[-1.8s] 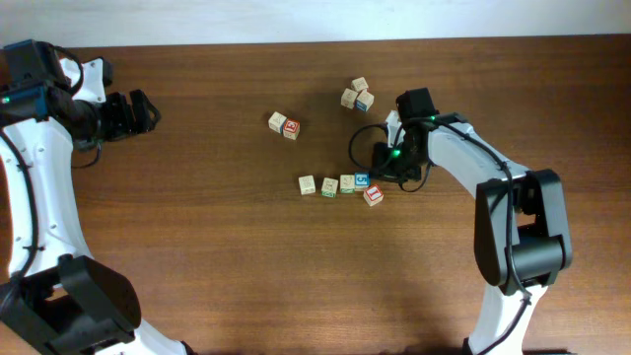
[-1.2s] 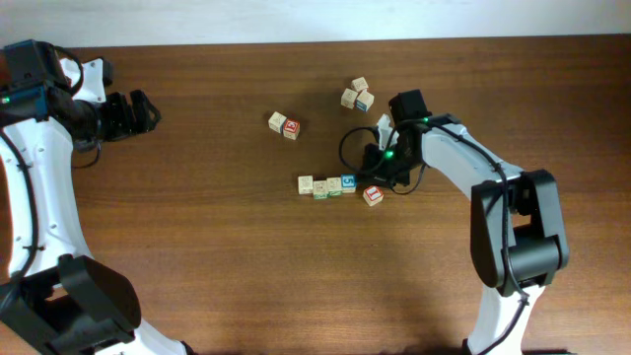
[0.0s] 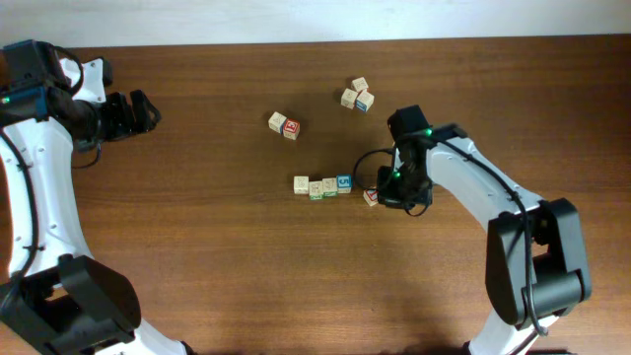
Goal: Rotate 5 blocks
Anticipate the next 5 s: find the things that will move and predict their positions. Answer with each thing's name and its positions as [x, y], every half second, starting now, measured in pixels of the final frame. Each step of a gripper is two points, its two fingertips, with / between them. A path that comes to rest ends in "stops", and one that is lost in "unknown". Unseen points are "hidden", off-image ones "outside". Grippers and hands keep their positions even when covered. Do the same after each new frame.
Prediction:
red I block: [373, 196] [367, 192] [363, 191] [359, 190] [359, 190] [359, 190] [359, 190] [359, 185] hidden hidden hidden
robot's right gripper: [387, 205]/[389, 205] [379, 193]/[380, 193] [372, 185]/[374, 185] [369, 189]/[372, 189] [369, 190]/[372, 190] [361, 202]/[364, 202] [363, 203]/[366, 202] [362, 197]/[366, 196] [361, 193]/[364, 193] stops

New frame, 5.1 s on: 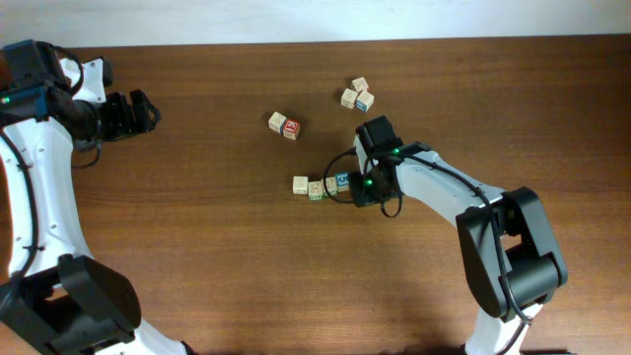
robot's right gripper: [359, 195]/[363, 195] [347, 162]/[350, 162] [296, 164]/[299, 163] [293, 171]/[297, 170] [289, 174]/[293, 174] [290, 172]/[293, 171] [291, 174]/[295, 174] [291, 177]/[294, 177] [294, 180]/[295, 180] [298, 174]/[299, 174] [324, 164]/[324, 164]

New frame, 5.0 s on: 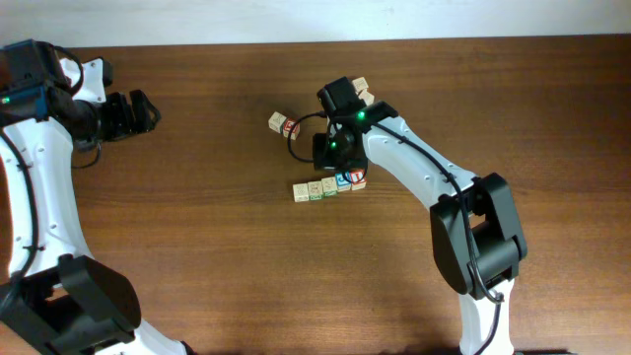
robot's right gripper: [324, 164]/[324, 164] [327, 170]/[327, 170] [326, 175]/[326, 175] [336, 155]/[337, 156] [342, 166]/[343, 166] [339, 169]/[340, 169] [340, 171]/[341, 171] [340, 172]/[341, 172] [341, 173]/[341, 173] [352, 154]/[354, 155] [352, 162]/[354, 162]

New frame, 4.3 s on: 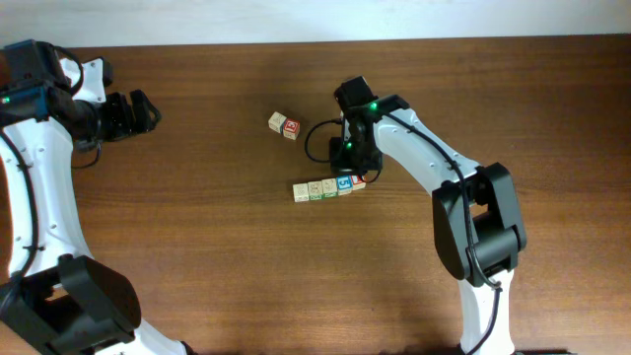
robot's left gripper: [116, 130]/[161, 116] [116, 130]/[161, 116] [116, 130]/[161, 116] [116, 130]/[161, 116] [116, 130]/[161, 116] [116, 130]/[161, 116] [116, 130]/[161, 116] [137, 129]/[177, 113] [190, 125]/[197, 123] [259, 164]/[259, 164] [288, 194]/[288, 194]
robot's right gripper: [341, 171]/[342, 171] [353, 155]/[355, 155] [353, 168]/[355, 168] [351, 169]/[353, 169] [350, 171]/[351, 171] [345, 148]/[348, 148] [380, 135]/[383, 134] [402, 163]/[409, 163] [402, 157]/[413, 157] [389, 169]/[390, 169] [386, 166]/[387, 166]

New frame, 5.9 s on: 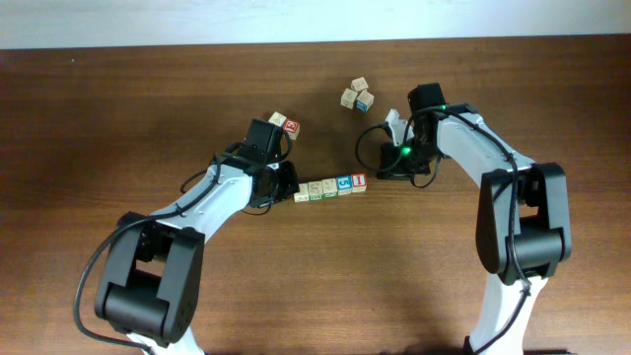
robot's right gripper: [378, 176]/[379, 176] [363, 181]/[363, 181] [363, 183]/[364, 183] [363, 184]/[364, 184] [363, 185]/[364, 185] [365, 185]/[366, 185] [365, 185]/[366, 185] [365, 186]/[366, 186] stops

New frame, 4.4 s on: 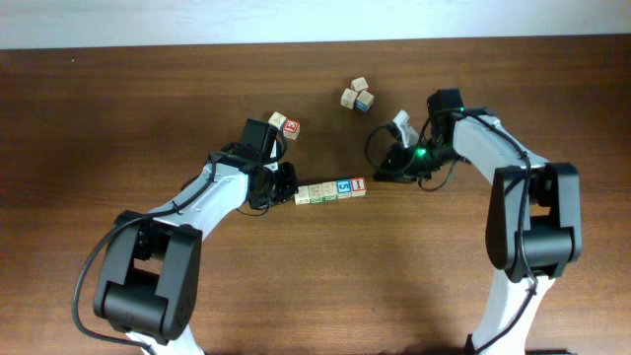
plain wooden block: [302, 194] [304, 195] [306, 196] [306, 196] [306, 196] [305, 196] [303, 196] [298, 196] [295, 196] [294, 196] [288, 197]
wooden block with green letter: [315, 193] [318, 193] [319, 193] [319, 193] [319, 193] [319, 194] [317, 194] [313, 194] [309, 194] [308, 193] [301, 192]
wooden block with green side: [329, 191] [332, 191] [333, 191] [333, 191] [333, 191] [333, 192] [331, 192] [327, 192] [322, 191] [321, 190] [313, 186]
blue 5 block: [344, 188] [346, 188] [347, 188] [347, 188] [347, 188] [347, 189] [345, 190] [341, 190] [337, 189] [335, 187] [326, 180]
red I block: [358, 186] [360, 186] [361, 185] [362, 185] [362, 185] [361, 187] [360, 188] [356, 188] [352, 186] [350, 184] [340, 176]
robot's right gripper: [376, 177]/[376, 177] [370, 185]/[370, 185] [377, 179]/[377, 179] [373, 187]/[373, 188] [372, 184]/[372, 185] [369, 184]/[369, 184] [369, 187]/[369, 187] [366, 187]/[366, 187] [360, 185]/[360, 185] [358, 182]/[358, 182] [347, 172]/[347, 172]

